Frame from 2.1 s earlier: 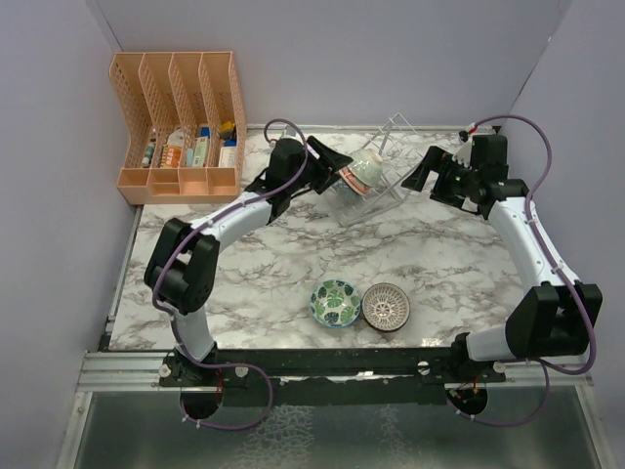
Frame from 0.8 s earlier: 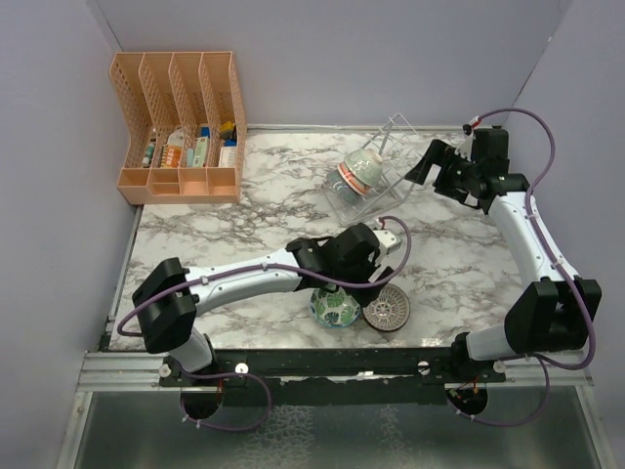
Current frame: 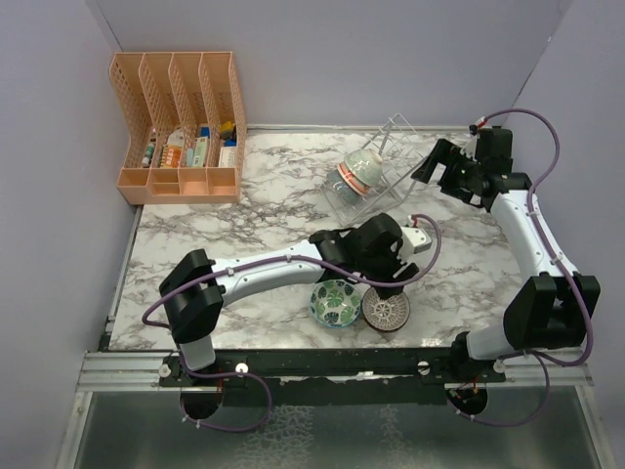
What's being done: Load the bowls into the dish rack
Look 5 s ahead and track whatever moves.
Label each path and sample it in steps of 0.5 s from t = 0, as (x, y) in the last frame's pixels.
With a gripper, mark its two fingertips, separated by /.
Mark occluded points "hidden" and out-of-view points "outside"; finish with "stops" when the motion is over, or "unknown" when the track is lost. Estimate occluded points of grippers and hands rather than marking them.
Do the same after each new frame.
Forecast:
white bowl with brown lattice pattern: (386, 306) (386, 306) (386, 306) hidden hidden hidden hidden (396, 176) (390, 141) (390, 127) (383, 135)
robot's left gripper: (390, 274)/(402, 294) (406, 310)/(415, 334) (404, 325)/(410, 341) (407, 331)/(407, 331) (398, 326)/(398, 326) (396, 311)/(396, 311) (400, 262)/(400, 262) (415, 178)/(415, 178) (390, 119)/(390, 119) (380, 112)/(380, 112) (372, 119)/(372, 119)
robot's right gripper: (414, 175)/(442, 189) (426, 176)/(453, 191) (425, 184)/(452, 199) (425, 182)/(451, 197) (426, 183)/(452, 198) (426, 183)/(452, 199) (424, 178)/(449, 194) (426, 171)/(451, 188) (429, 165)/(455, 182) (428, 169)/(454, 186) (427, 171)/(453, 188)

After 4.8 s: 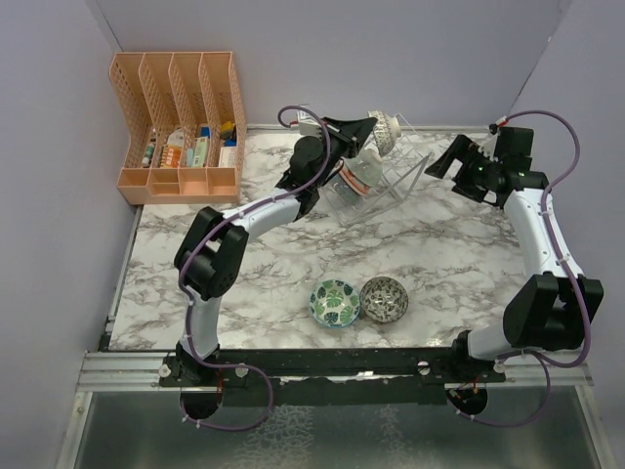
white bowl with brown lattice pattern: (384, 133) (383, 138) (381, 143) (380, 147) (380, 149) (379, 150) (378, 154) stops
robot's left gripper: (374, 118)/(374, 118) (369, 128)/(369, 128) (368, 132)/(368, 132) (366, 135)/(366, 135) (364, 137)/(364, 137) (364, 138)/(364, 137) (364, 142)/(364, 140) (361, 150)/(361, 148) (358, 151)/(358, 147) (354, 146)/(355, 140) (348, 160)/(365, 145)

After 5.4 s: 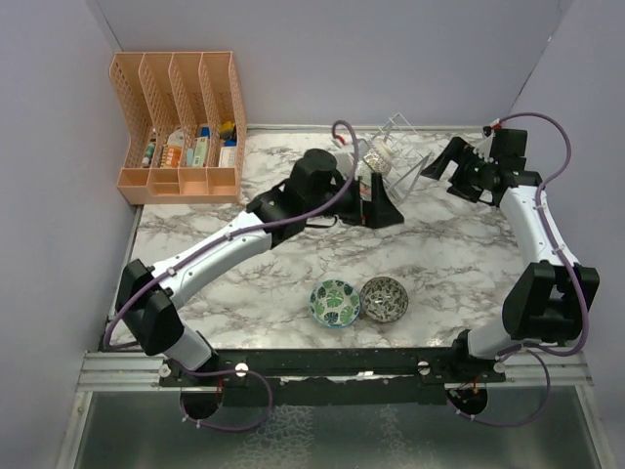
pink bowl with dark floral interior: (384, 300) (384, 300) hidden hidden hidden (414, 158) (396, 126) (389, 121) (389, 124) (390, 125) (391, 133)
robot's left gripper: (377, 214)/(402, 219) (400, 303)/(419, 334) (390, 315)/(400, 336) (396, 319)/(396, 319) (405, 249)/(405, 249) (419, 155)/(419, 155) (397, 110)/(397, 110) (385, 106)/(385, 106) (386, 106)/(386, 105) (388, 112)/(388, 112) (389, 119)/(389, 118)
robot's right gripper: (423, 173)/(447, 189) (425, 171)/(450, 187) (425, 170)/(450, 186) (425, 169)/(450, 185) (430, 167)/(455, 185) (433, 158)/(458, 175) (430, 160)/(453, 178) (429, 162)/(451, 180) stops

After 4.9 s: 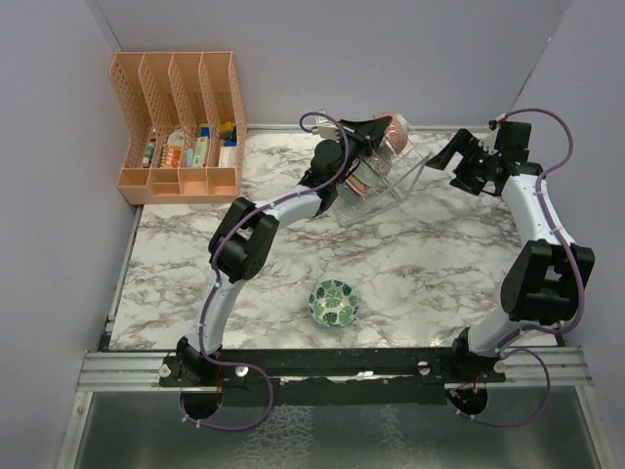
pink bowl with dark floral interior: (392, 132) (391, 138) (387, 146) stops
robot's left gripper: (389, 117)/(389, 117) (389, 124)/(389, 124) (385, 133)/(385, 132) (385, 139)/(385, 132) (379, 144)/(383, 126) (363, 158)/(373, 138) (334, 191)/(359, 185) (345, 303)/(370, 326) (336, 317)/(352, 337) (342, 325)/(345, 330) (368, 286)/(369, 286)

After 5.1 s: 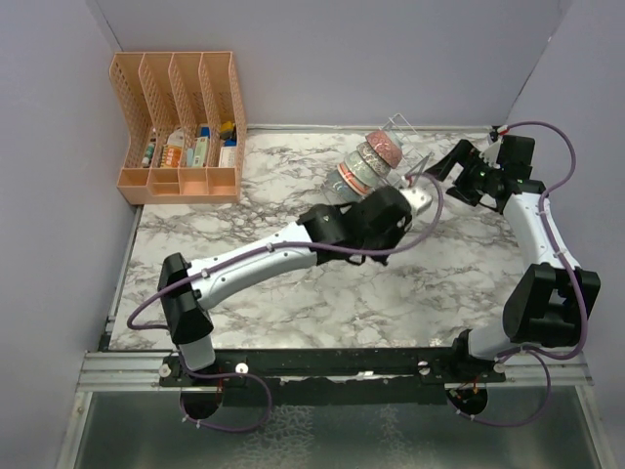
green leaf-patterned bowl: hidden (378, 126) (404, 102) (400, 110) (395, 124) (396, 129) (398, 132) (397, 136) stops
robot's left gripper: (392, 249)/(393, 250) (390, 125)/(390, 125) (402, 92)/(402, 91) (397, 101)/(397, 100) (392, 111)/(392, 111) (393, 116)/(393, 115) (393, 119)/(393, 119) (392, 127)/(392, 125) (391, 132)/(392, 122) (383, 135)/(391, 109) (369, 140)/(382, 115)
robot's right gripper: (426, 173)/(447, 191) (422, 180)/(442, 199) (420, 186)/(439, 205) stops

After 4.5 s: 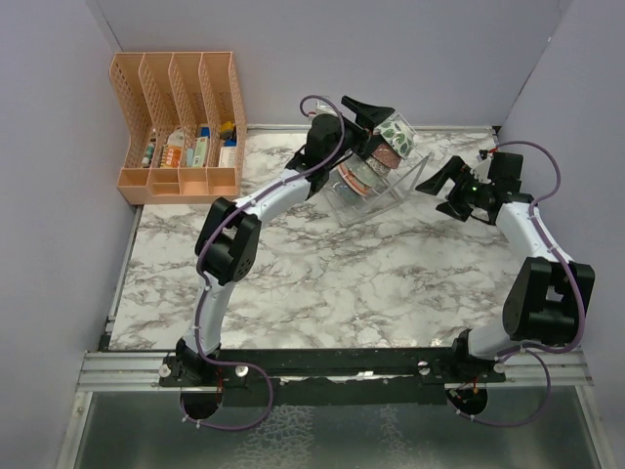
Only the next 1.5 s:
robot's left gripper: (383, 135)/(390, 110) (367, 140)/(381, 115) (340, 132)/(367, 114) (290, 150)/(326, 140)
robot's right gripper: (418, 188)/(437, 207) (418, 188)/(437, 206) (420, 183)/(439, 201) (414, 164)/(435, 178)

